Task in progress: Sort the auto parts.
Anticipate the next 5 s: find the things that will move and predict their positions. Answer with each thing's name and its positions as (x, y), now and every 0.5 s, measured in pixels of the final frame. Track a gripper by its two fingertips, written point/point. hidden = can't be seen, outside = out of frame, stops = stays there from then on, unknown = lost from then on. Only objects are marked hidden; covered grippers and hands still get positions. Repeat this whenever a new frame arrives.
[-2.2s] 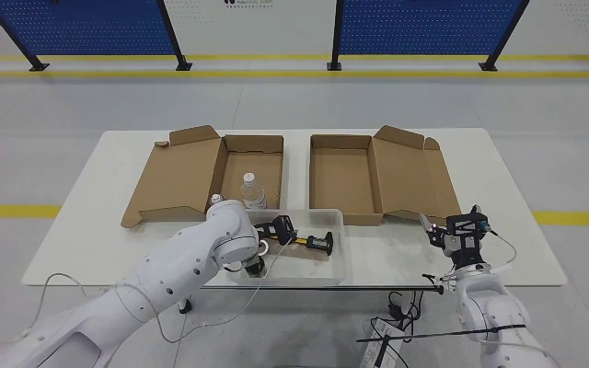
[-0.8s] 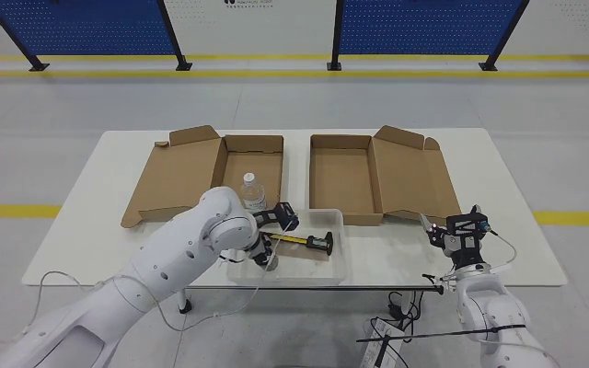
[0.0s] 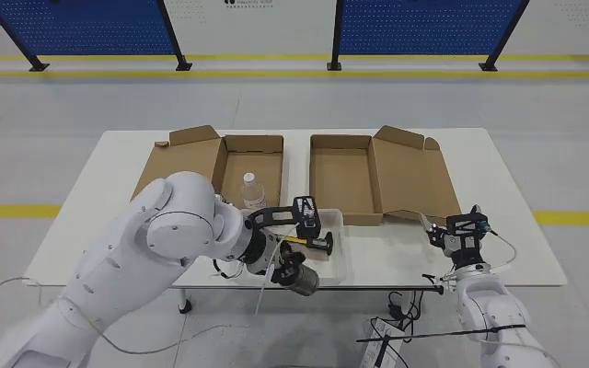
dark metal cylinder: (301, 279) (303, 298) (296, 293) (294, 290) (291, 285) (278, 216) (253, 165) (245, 159) (242, 155) (227, 148) (225, 159)
robot's left gripper: (299, 269)/(299, 271) (303, 288)/(303, 289) (296, 283)/(296, 284) (293, 281)/(293, 283) (291, 277)/(291, 278) (276, 210)/(276, 211) (248, 162)/(249, 162) (239, 156)/(240, 157) (239, 157)/(239, 158) (220, 145)/(221, 145) (216, 156)/(217, 156)

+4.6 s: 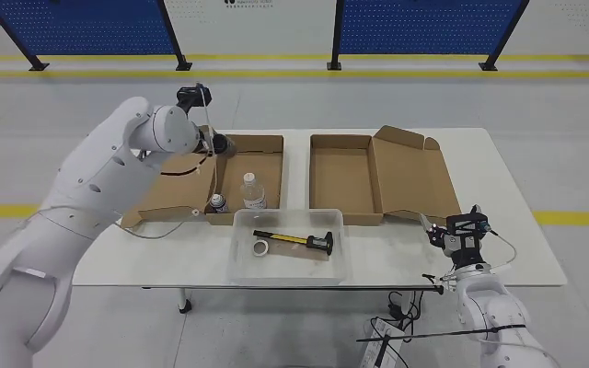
dark metal cylinder: (224, 146) (225, 162) (227, 175) (229, 183) (230, 190) (230, 193) (229, 196) stops
robot's left gripper: (218, 147)/(219, 147) (216, 158)/(216, 158) (220, 174)/(220, 175) (224, 184)/(225, 184) (225, 190)/(226, 190) (227, 193)/(228, 193) (223, 192)/(231, 195) (205, 177)/(246, 189) (199, 144)/(244, 157) (190, 118)/(241, 132) (176, 128)/(228, 142)

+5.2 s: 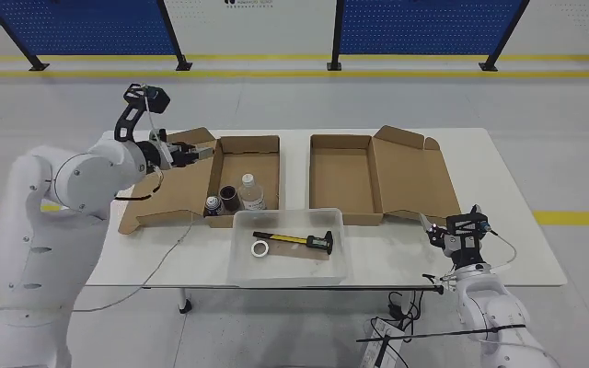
robot's left gripper: (163, 140)/(217, 156) (154, 167)/(205, 178) (154, 167)/(205, 178) (150, 168)/(202, 179) (144, 168)/(196, 179) (139, 161)/(191, 171) (135, 162)/(188, 171) (131, 161)/(184, 170) (134, 162)/(188, 173) stops
robot's right gripper: (414, 217)/(472, 208) (414, 217)/(473, 208) (388, 223)/(441, 199) (361, 274)/(395, 227) (347, 267)/(381, 220) (303, 253)/(338, 214) (299, 249)/(335, 209) (273, 235)/(319, 208) (270, 238)/(316, 212) (264, 249)/(314, 228) (270, 247)/(310, 232)

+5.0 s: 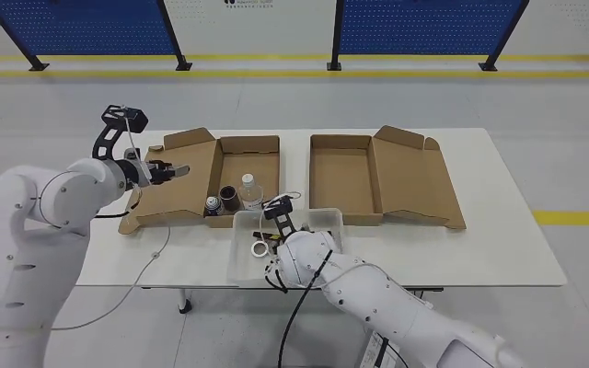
robot's right gripper: (270, 247)/(310, 232) (266, 248)/(299, 233) (262, 249)/(287, 237) (256, 251)/(280, 239) (255, 252)/(276, 241) (258, 253)/(275, 244) (257, 253)/(275, 243) (260, 253)/(271, 247) (263, 250)/(266, 249) (261, 244)/(264, 243) (267, 242)/(271, 241)

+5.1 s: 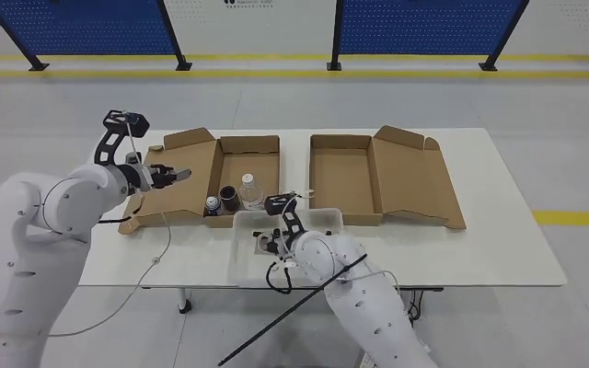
white ring: (265, 242) (273, 234) (268, 231) (266, 232) (287, 218) (306, 206) (319, 201) (331, 196) (338, 195) (336, 200) (335, 204)
robot's right gripper: (269, 242)/(272, 241) (274, 233)/(276, 232) (267, 230)/(269, 229) (264, 231)/(265, 231) (267, 227)/(269, 226) (319, 200)/(321, 200) (359, 189)/(363, 189) (352, 183)/(356, 183) (341, 196)/(343, 196) (337, 202)/(340, 202) (332, 204)/(341, 203)

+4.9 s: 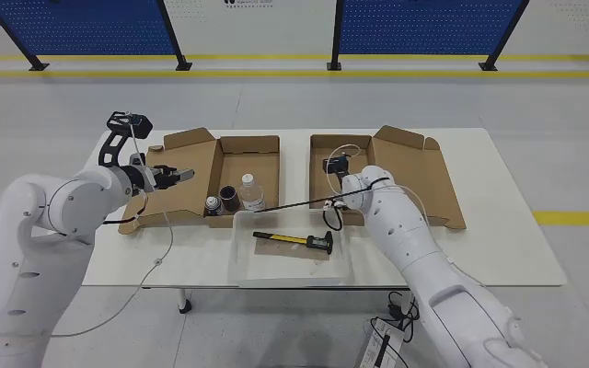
black and yellow caliper: (296, 240) (296, 240) (296, 240) (296, 240) (296, 240) (296, 240) (296, 240) (296, 240) (292, 242) (288, 243) (284, 244)
robot's right gripper: (334, 204)/(340, 203) (328, 192)/(340, 190) (319, 193)/(338, 184) (293, 240)/(314, 219) (290, 258)/(313, 229) (290, 259)/(317, 227) (289, 263)/(319, 229) (288, 265)/(316, 233) (288, 261)/(303, 242) (291, 262)/(306, 242) (297, 259)/(310, 241)

